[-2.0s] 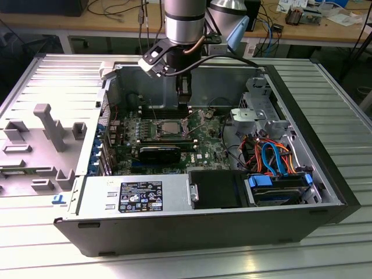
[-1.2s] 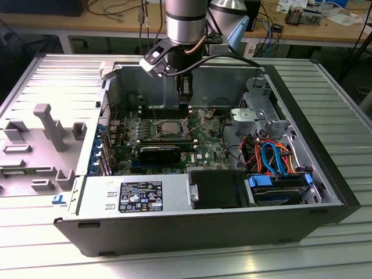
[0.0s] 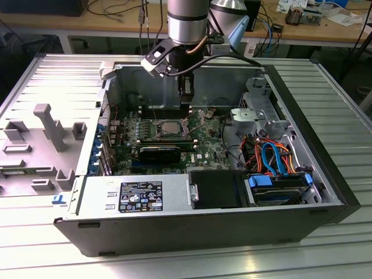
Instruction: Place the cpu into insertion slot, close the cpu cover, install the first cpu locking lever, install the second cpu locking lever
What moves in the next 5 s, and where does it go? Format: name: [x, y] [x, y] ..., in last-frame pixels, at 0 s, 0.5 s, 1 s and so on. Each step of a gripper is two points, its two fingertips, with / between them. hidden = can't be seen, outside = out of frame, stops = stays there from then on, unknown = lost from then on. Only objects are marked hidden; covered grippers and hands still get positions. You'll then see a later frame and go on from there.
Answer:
gripper: [184, 109]/[184, 109] [185, 109]/[185, 109] [187, 109]/[187, 109] [187, 109]/[187, 109] [188, 109]/[188, 109] [189, 109]/[189, 109] [195, 110]/[195, 110] [199, 111]/[199, 111] [203, 112]/[203, 112] [206, 112]/[206, 112] [208, 112]/[208, 112]

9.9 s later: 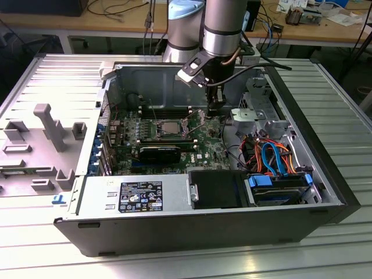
gripper: [211, 115]/[210, 115] [210, 116]/[210, 116] [208, 117]/[208, 117] [208, 117]/[208, 117] [208, 117]/[208, 117] [206, 117]/[206, 117] [204, 117]/[204, 117] [202, 117]/[202, 117] stops

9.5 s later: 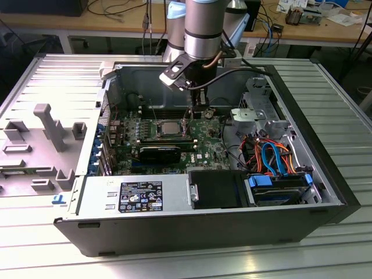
metal CPU socket cover: [188, 119] [187, 119] [187, 119] [186, 119] [186, 119] [185, 119] [181, 120] [176, 123] [170, 128] stops
gripper: [196, 118]/[196, 117] [195, 118]/[195, 118] [194, 118]/[194, 118] [193, 118]/[193, 118] [192, 118]/[192, 118] [191, 118]/[191, 118] [190, 118]/[190, 118] [188, 118]/[188, 118] [188, 118]/[188, 118] stops

